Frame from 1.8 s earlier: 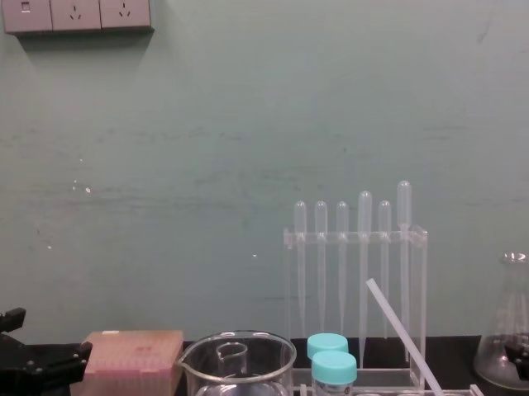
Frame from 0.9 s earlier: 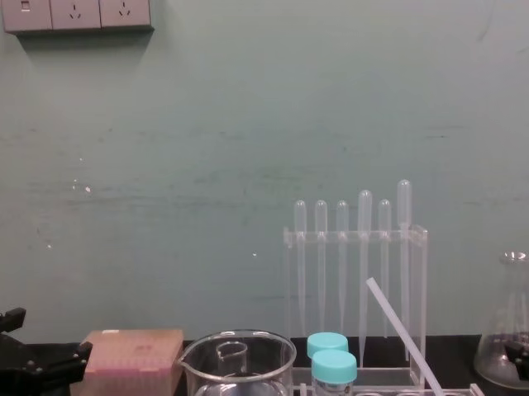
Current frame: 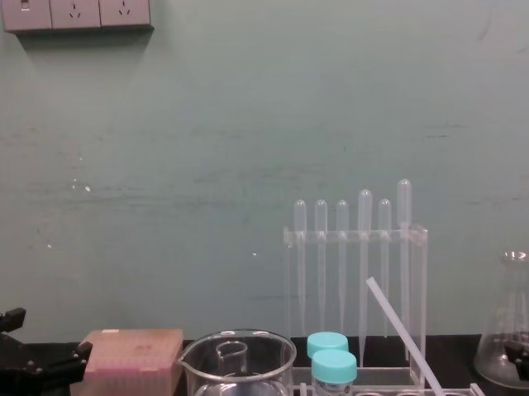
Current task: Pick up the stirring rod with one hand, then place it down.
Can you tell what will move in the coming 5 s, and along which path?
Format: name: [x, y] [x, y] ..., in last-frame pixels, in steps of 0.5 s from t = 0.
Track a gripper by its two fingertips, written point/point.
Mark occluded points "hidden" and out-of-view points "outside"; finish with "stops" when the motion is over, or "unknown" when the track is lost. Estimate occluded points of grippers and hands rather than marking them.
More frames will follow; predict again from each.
white plastic stirring rod: [428, 375] [428, 375] [428, 375] [428, 375] [428, 375] [428, 375] [428, 375] [429, 374] [429, 374] [427, 318] [428, 239]
right black gripper: [510, 351]/[527, 322] [514, 342]/[527, 314] [437, 282]/[473, 249] [371, 247]/[423, 213] [358, 306]/[403, 280] [356, 323]/[401, 299] [359, 328]/[395, 308] [370, 322]/[389, 312] [378, 320]/[387, 314] [384, 254]/[394, 250] [399, 167]/[409, 163]

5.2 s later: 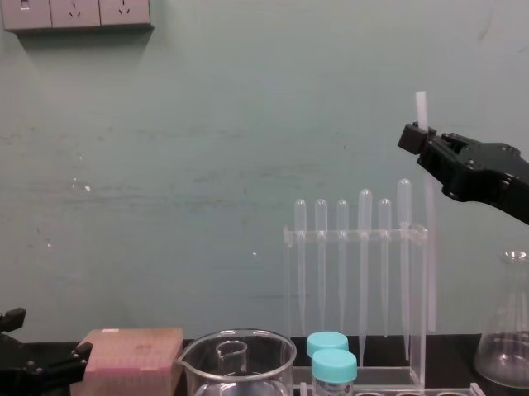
white plastic stirring rod: [429, 211] [434, 232] [434, 230] [433, 228] [433, 228] [433, 228] [433, 228] [433, 228] [437, 232] [448, 252] [448, 288]
right black gripper: [406, 138]/[417, 134] [410, 159]/[421, 154] [410, 156]/[421, 151] [410, 154]/[421, 150] [410, 153]/[421, 149] [410, 153]/[421, 149] [410, 153]/[421, 149] [410, 154]/[421, 149] [413, 157]/[424, 152] [419, 175]/[431, 170] [414, 215]/[424, 210]

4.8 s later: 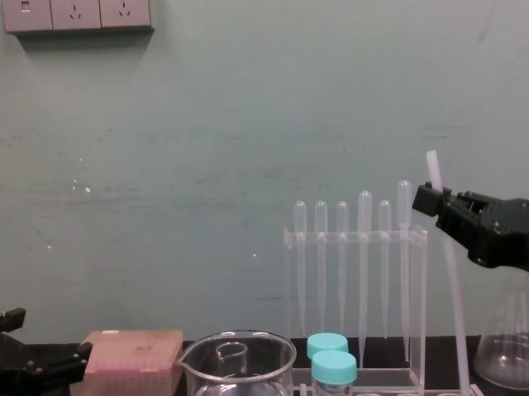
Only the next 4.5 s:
white plastic stirring rod: [452, 276] [441, 308] [434, 348] [432, 358] [430, 372] stops
right black gripper: [420, 199]/[431, 194] [405, 240]/[415, 235] [395, 287]/[405, 282] [393, 297]/[403, 293] [387, 298]/[401, 287] [376, 302]/[406, 281] [405, 238]/[450, 218] [473, 290]/[506, 268] [502, 322]/[527, 297] [501, 317]/[527, 292]

